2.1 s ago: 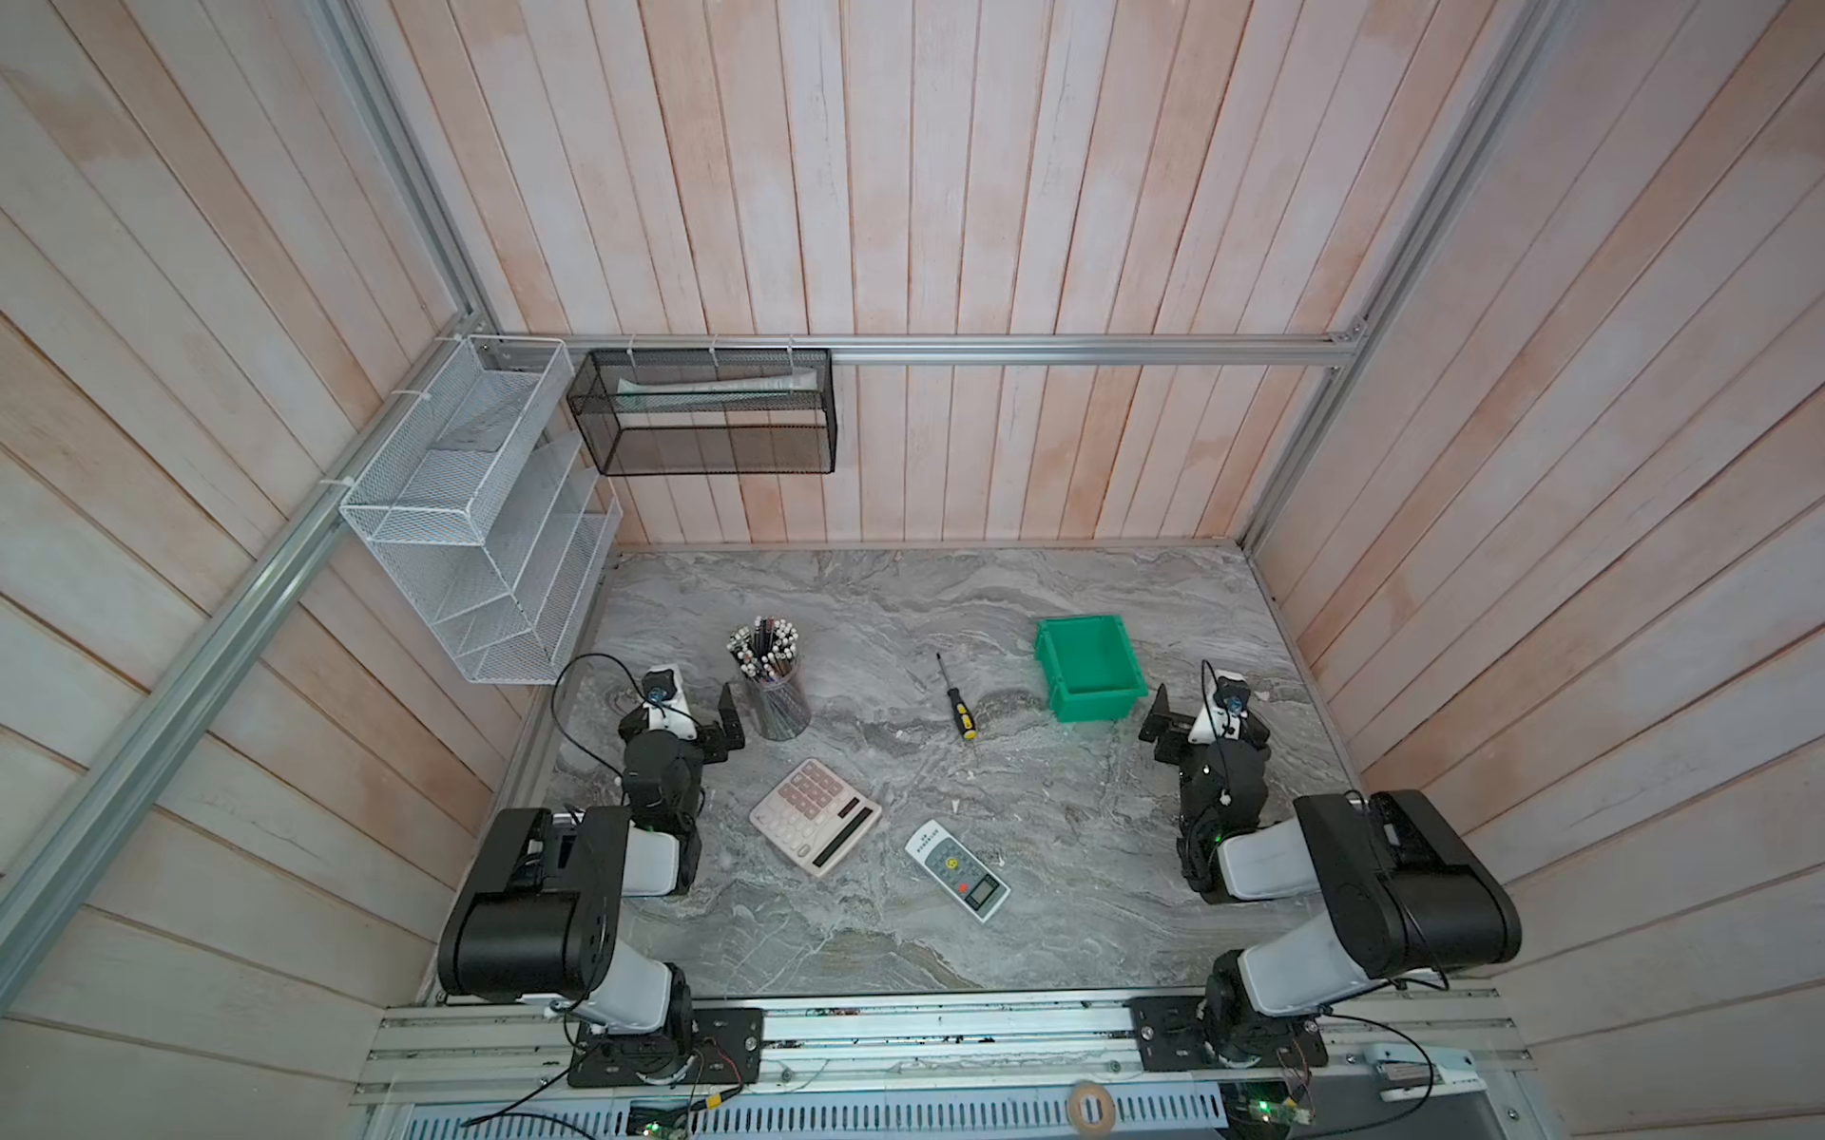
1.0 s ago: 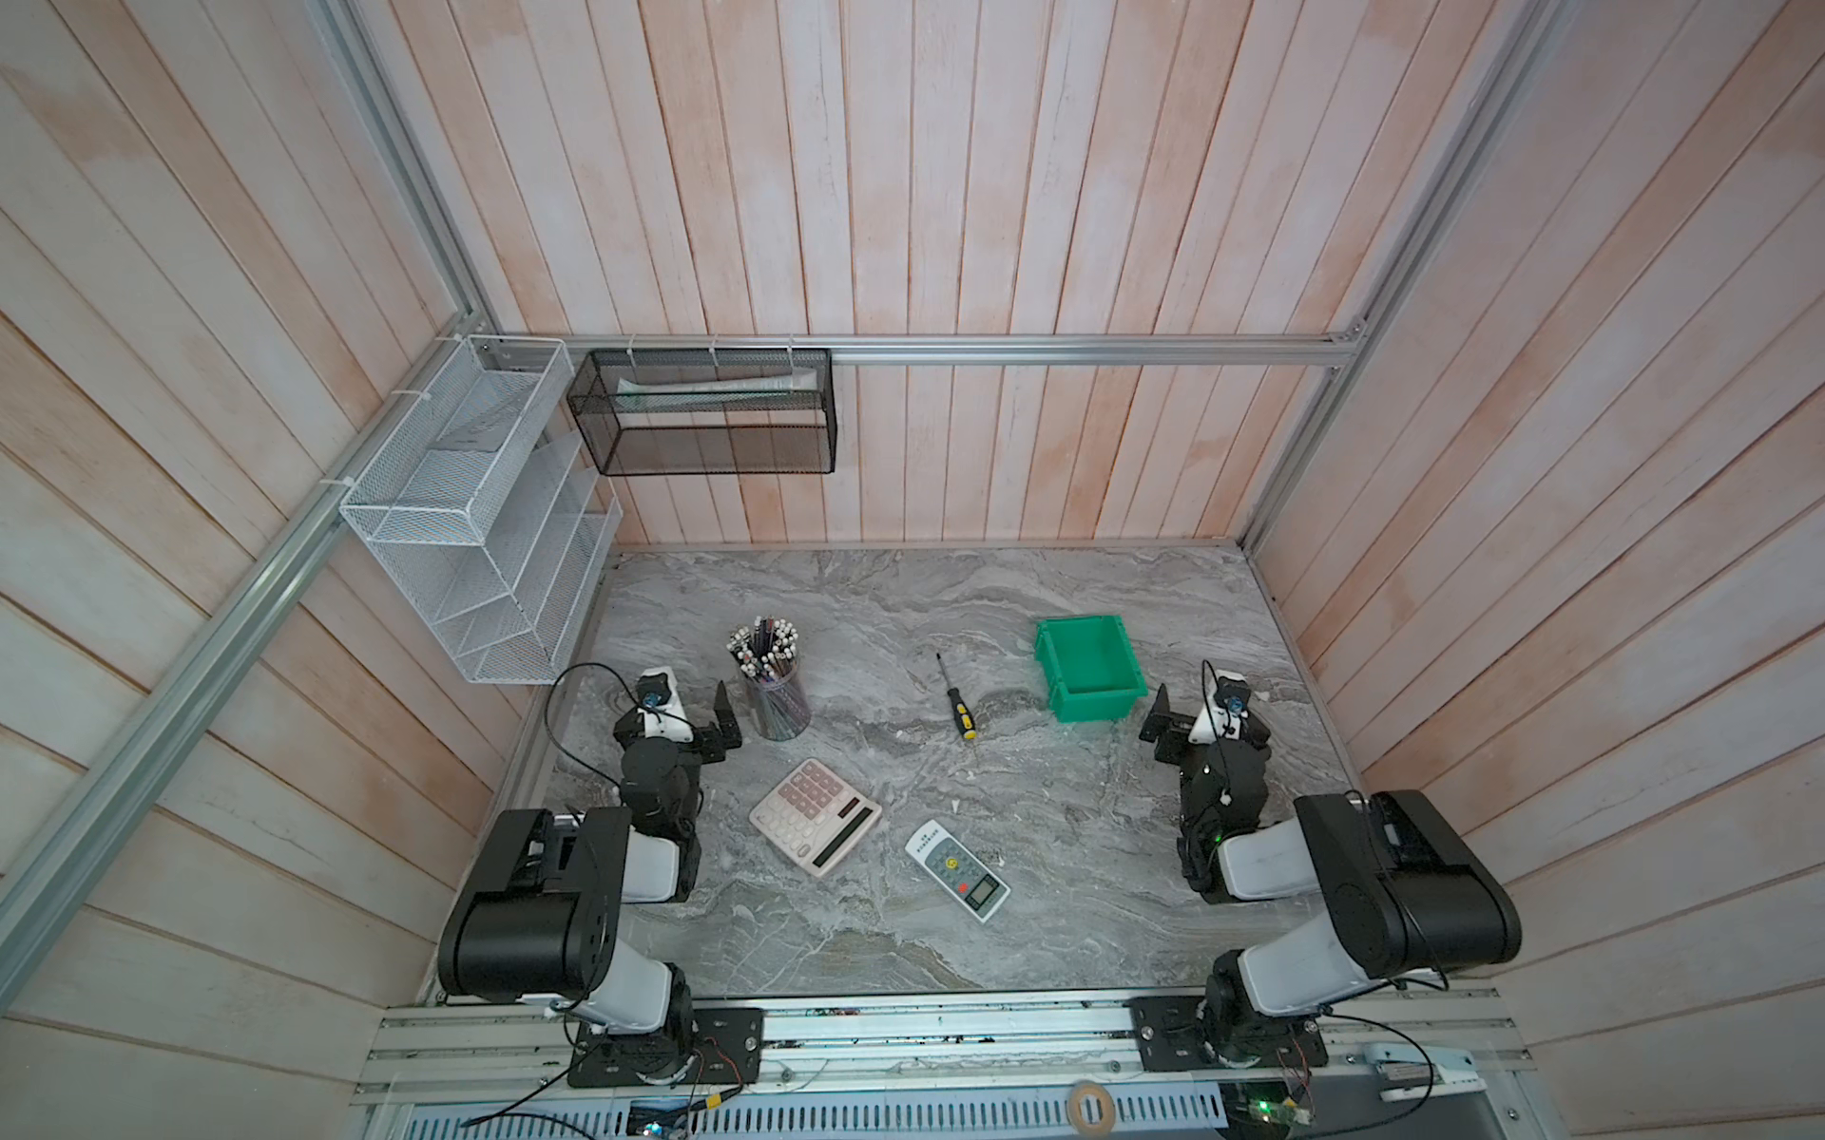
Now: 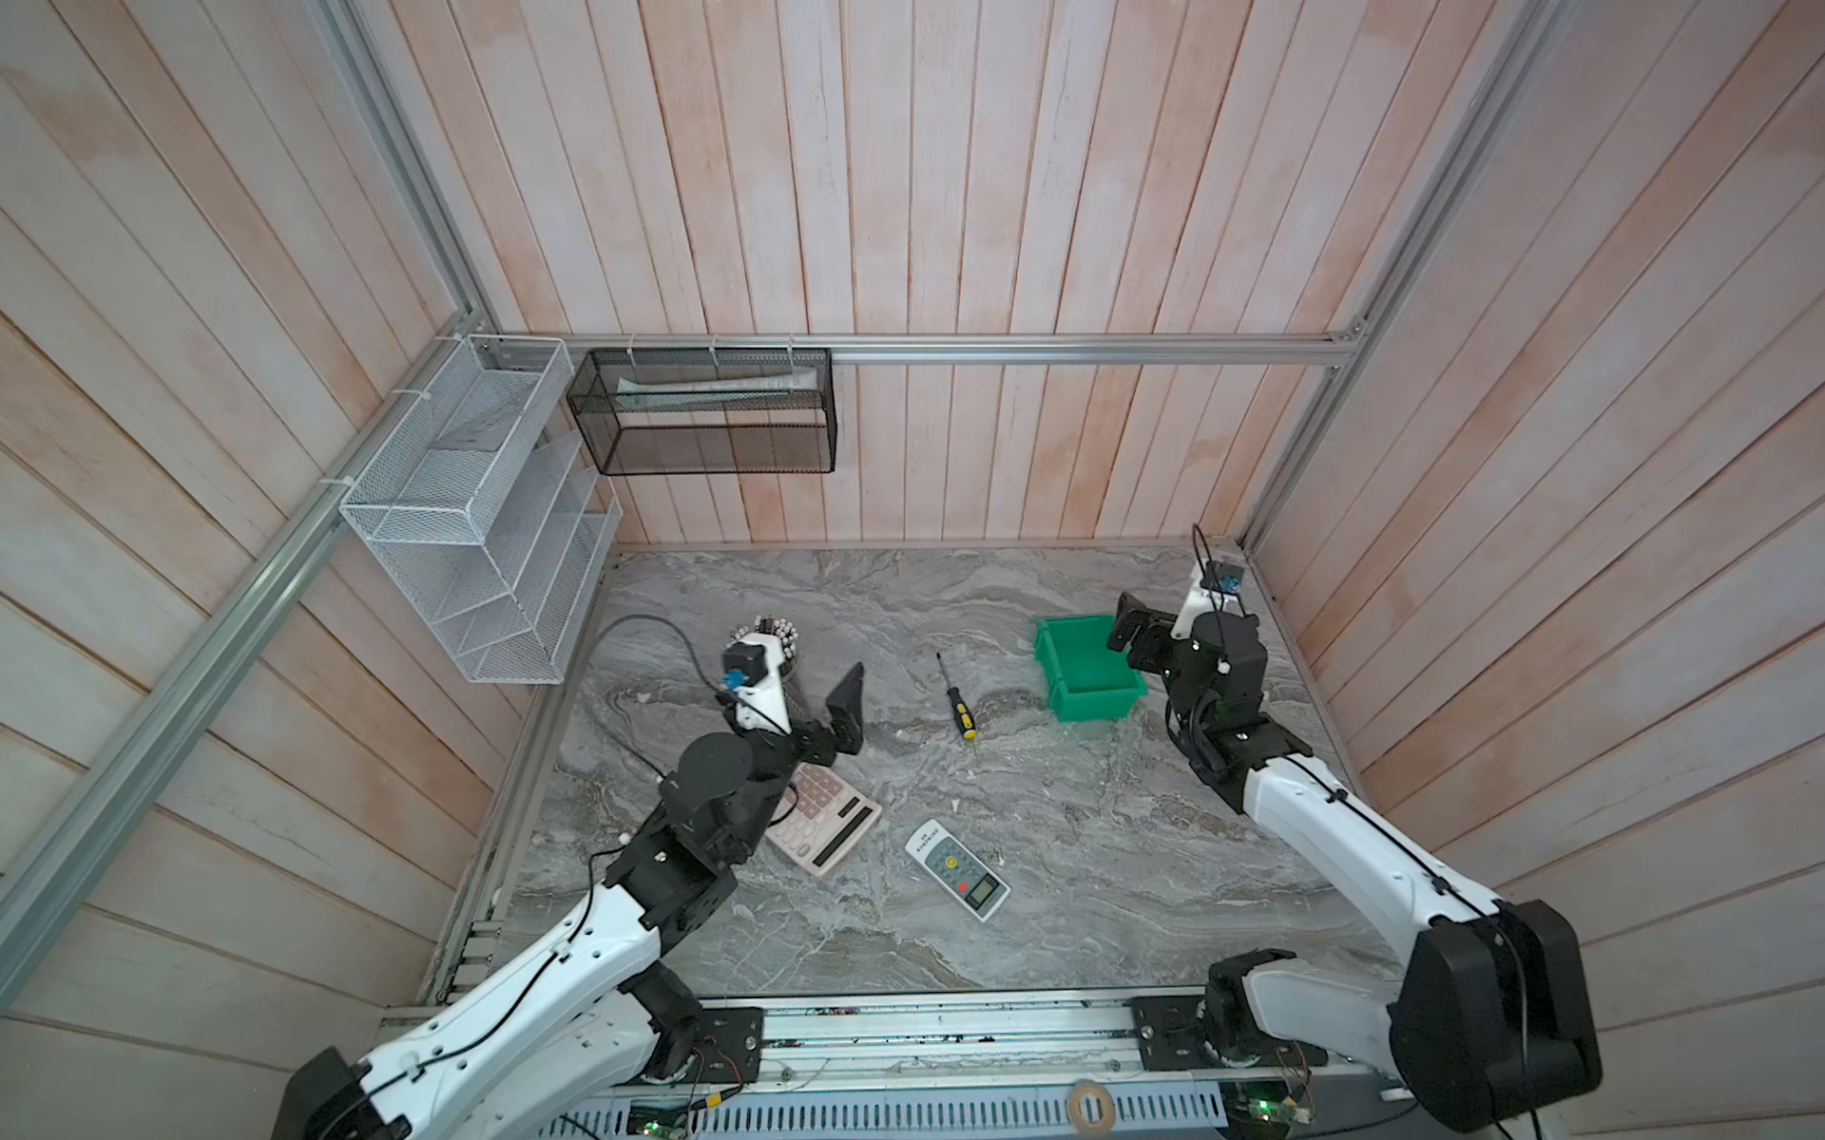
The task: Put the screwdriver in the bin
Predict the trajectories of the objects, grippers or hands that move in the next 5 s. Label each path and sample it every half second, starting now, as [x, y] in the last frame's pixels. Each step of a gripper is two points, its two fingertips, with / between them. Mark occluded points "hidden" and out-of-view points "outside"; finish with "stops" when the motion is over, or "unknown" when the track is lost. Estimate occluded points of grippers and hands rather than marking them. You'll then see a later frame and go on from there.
black and yellow screwdriver: [958, 707] [958, 707] [958, 707] [958, 707] [958, 707] [992, 663] [1056, 628] [1081, 658] stops
left gripper: [784, 670]/[861, 661] [864, 712]/[930, 721] [864, 709]/[930, 719] [856, 704]/[921, 712] [856, 704]/[921, 712] [865, 680]/[931, 687] [900, 644]/[967, 650] [945, 649]/[1008, 654] [966, 655]/[1026, 661] stops
right gripper: [1121, 593]/[1163, 607] [978, 667]/[1012, 664] [950, 704]/[980, 698] [950, 721]/[973, 716] [952, 721]/[967, 718] [987, 678]/[1001, 675] [1049, 642]/[1063, 639] [1073, 664]/[1088, 661] stops

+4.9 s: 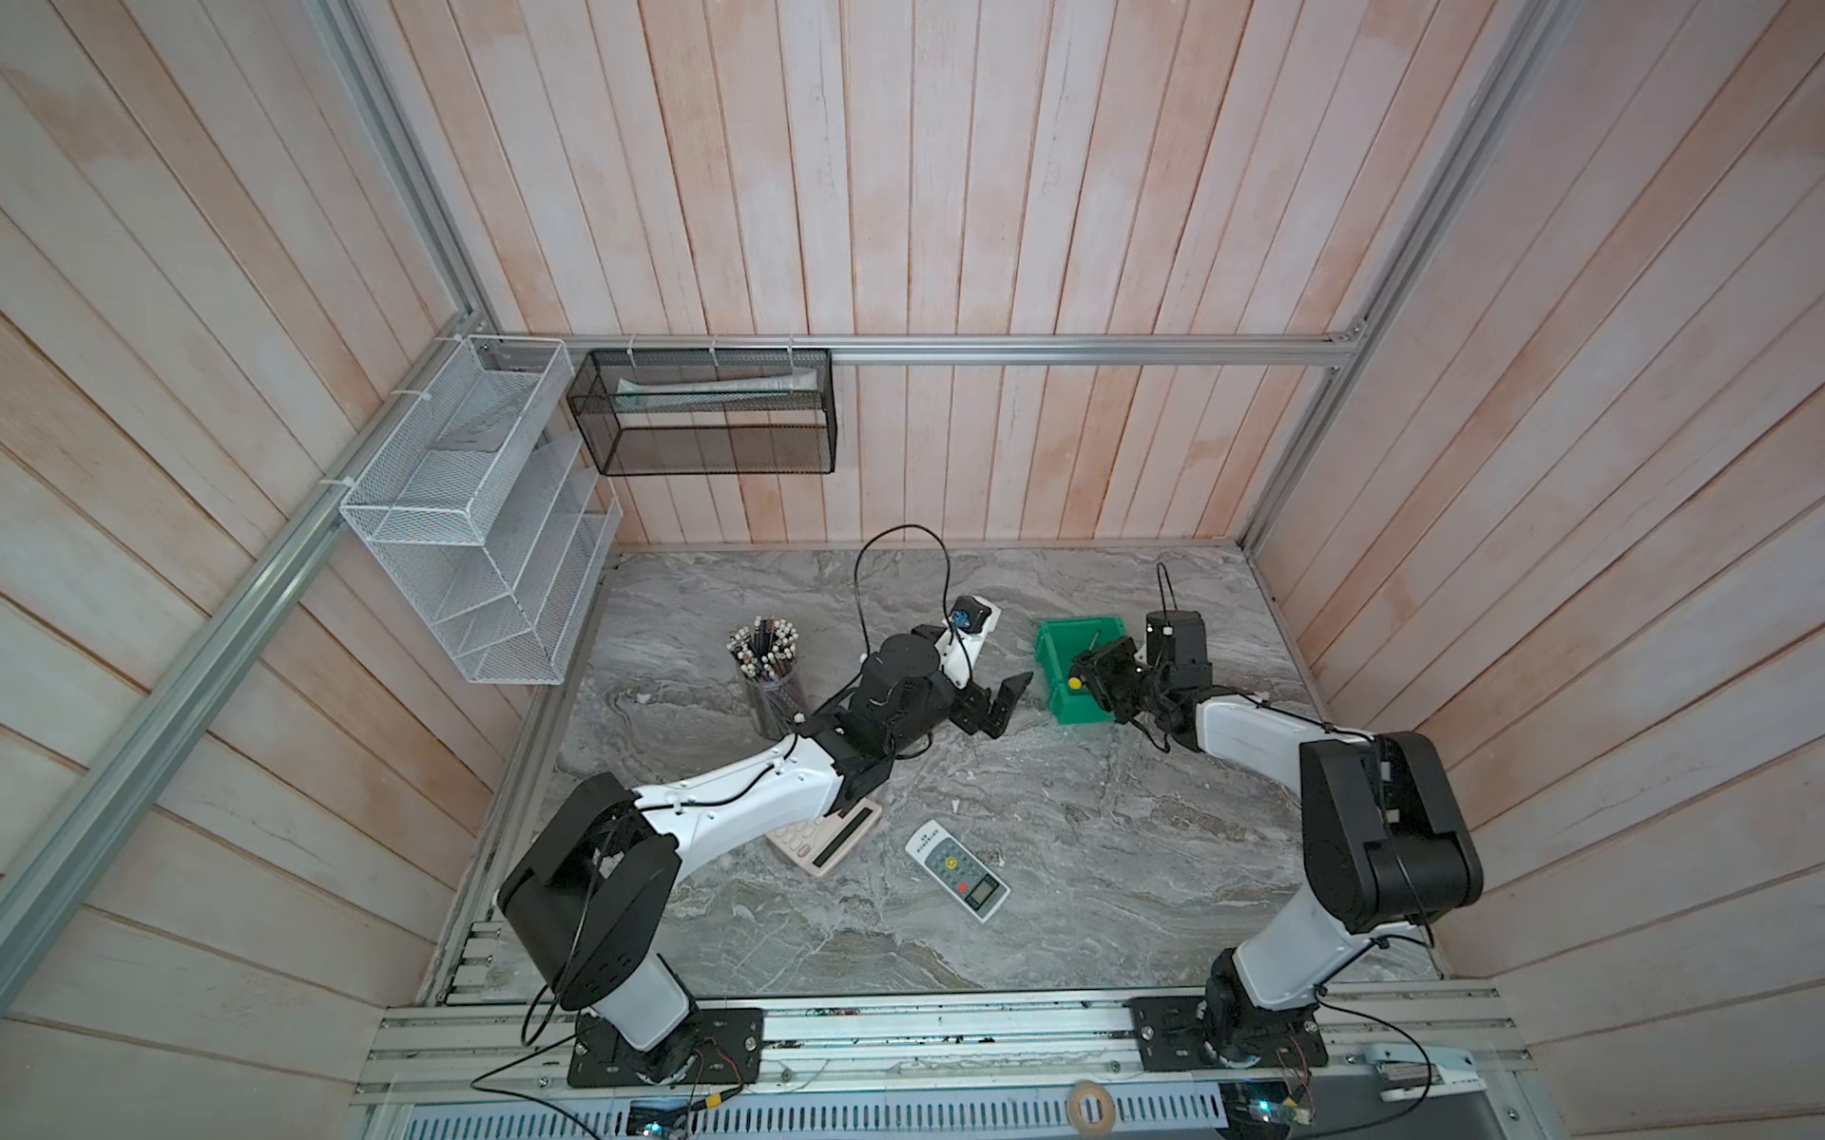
left gripper: [975, 664]/[1032, 673] [975, 667]/[1032, 673] [975, 667]/[1032, 673] [975, 667]/[1032, 673] [933, 654]/[993, 659] [794, 653]/[860, 650] [604, 695]/[673, 678] [610, 698]/[676, 687] [650, 684]/[719, 678] stops
right gripper: [1075, 670]/[1086, 673] [1078, 670]/[1089, 675] [1078, 663]/[1091, 682] [1073, 635]/[1094, 678] [1101, 609]/[1141, 645] [1163, 628]/[1208, 653] [1189, 687]/[1249, 710] [1146, 707]/[1232, 724] [1149, 715]/[1232, 727] [1190, 680]/[1263, 701] [1175, 677]/[1244, 689]

